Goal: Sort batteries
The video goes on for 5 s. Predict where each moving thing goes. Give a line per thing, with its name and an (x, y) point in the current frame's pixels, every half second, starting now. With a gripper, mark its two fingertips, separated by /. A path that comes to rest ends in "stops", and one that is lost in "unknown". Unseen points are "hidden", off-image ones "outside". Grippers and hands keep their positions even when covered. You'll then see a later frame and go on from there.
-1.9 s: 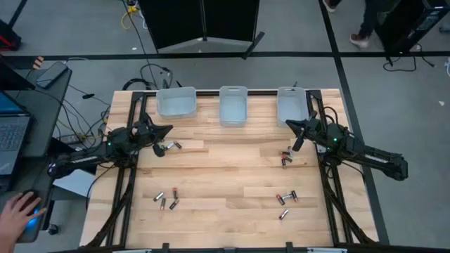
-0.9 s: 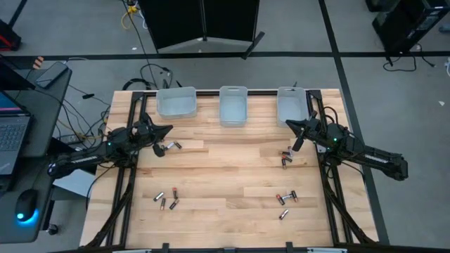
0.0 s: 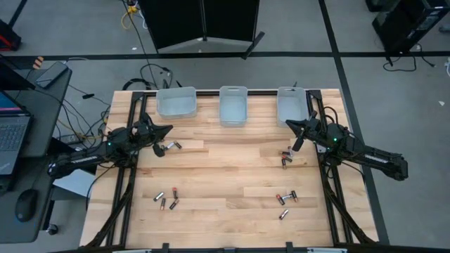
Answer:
robot's left gripper: (173, 127)/(173, 128) (173, 127)/(173, 128) (172, 126)/(173, 126) (176, 133)/(176, 134) (181, 130)/(182, 130) (184, 132)/(184, 132) (183, 131)/(183, 131) (183, 133)/(183, 133) (190, 144)/(190, 145) (183, 166)/(183, 166) (174, 198)/(174, 199)

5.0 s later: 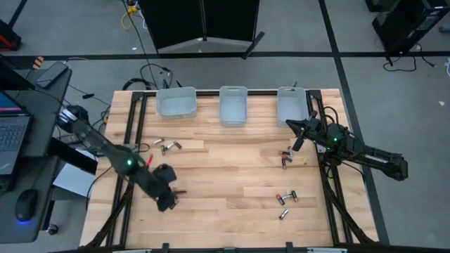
robot's left gripper: (174, 198)/(174, 199) (172, 208)/(174, 212) (171, 203)/(175, 207) (172, 202)/(175, 206) (172, 202)/(175, 206) (173, 206)/(174, 207) (174, 200)/(174, 202) (196, 160)/(196, 162) (194, 113)/(195, 115) (182, 97)/(183, 98) (179, 103)/(180, 104)

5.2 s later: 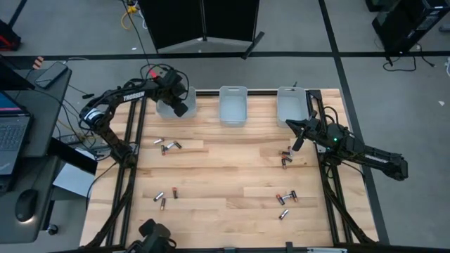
robot's left gripper: (178, 102)/(179, 104) (179, 106)/(180, 107) (178, 98)/(180, 101) (196, 103)/(197, 107) (207, 121)/(207, 125) (204, 125)/(205, 129) stops
robot's right gripper: (286, 121)/(286, 120) (286, 121)/(286, 120) (286, 121)/(286, 120) (286, 121)/(286, 120) (286, 121)/(286, 120) (291, 114)/(292, 113) (284, 117)/(284, 117) (274, 123)/(274, 123) (271, 137)/(271, 137) (274, 142)/(274, 141) (275, 145)/(276, 144)

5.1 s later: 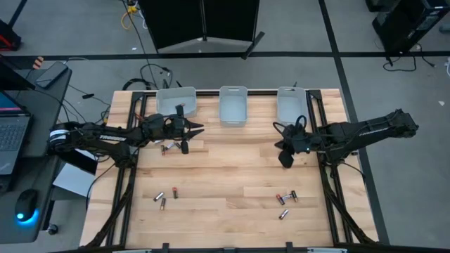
robot's right gripper: (275, 146)/(276, 146) (276, 154)/(276, 153) (289, 161)/(290, 161) (292, 155)/(296, 154) (290, 153)/(295, 151) (287, 148)/(293, 147) (289, 150)/(294, 149) (290, 149)/(292, 148) (275, 131)/(277, 130) (285, 100)/(287, 100) (287, 104)/(289, 103)

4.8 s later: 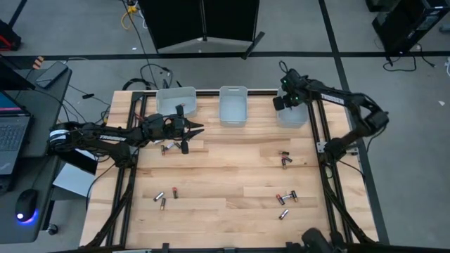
robot's left gripper: (204, 126)/(205, 130) (204, 126)/(205, 130) (204, 126)/(205, 130) (204, 126)/(205, 130) (204, 126)/(205, 130) (204, 126)/(205, 130) (204, 129)/(204, 133) (204, 140)/(204, 141) (204, 148)/(204, 148) (200, 153)/(200, 153) (202, 155)/(202, 155)
robot's right gripper: (287, 103)/(288, 103) (285, 105)/(287, 104) (282, 105)/(286, 104) (288, 103)/(289, 103) (277, 132)/(277, 132) (276, 162)/(277, 161) (277, 162)/(278, 161) (277, 162)/(278, 161) (276, 159)/(277, 158) (276, 157)/(276, 156) (285, 160)/(286, 159)

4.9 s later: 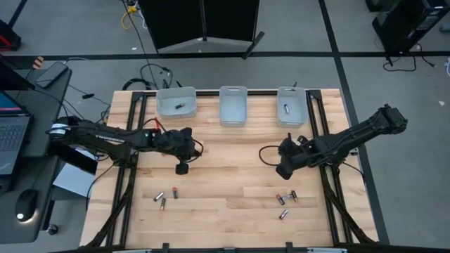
black and copper battery: (295, 196) (295, 196) (295, 196) (295, 196) (295, 196) (295, 196) (306, 194) (318, 191) (322, 190) stops
robot's right gripper: (283, 159)/(284, 157) (291, 163)/(293, 160) (286, 174)/(288, 171) (277, 198)/(280, 194) (276, 199)/(280, 194) (277, 198)/(280, 194) (277, 198)/(278, 196) (249, 174)/(250, 172) (235, 132)/(235, 130) (228, 108)/(229, 106) (220, 104)/(221, 102)

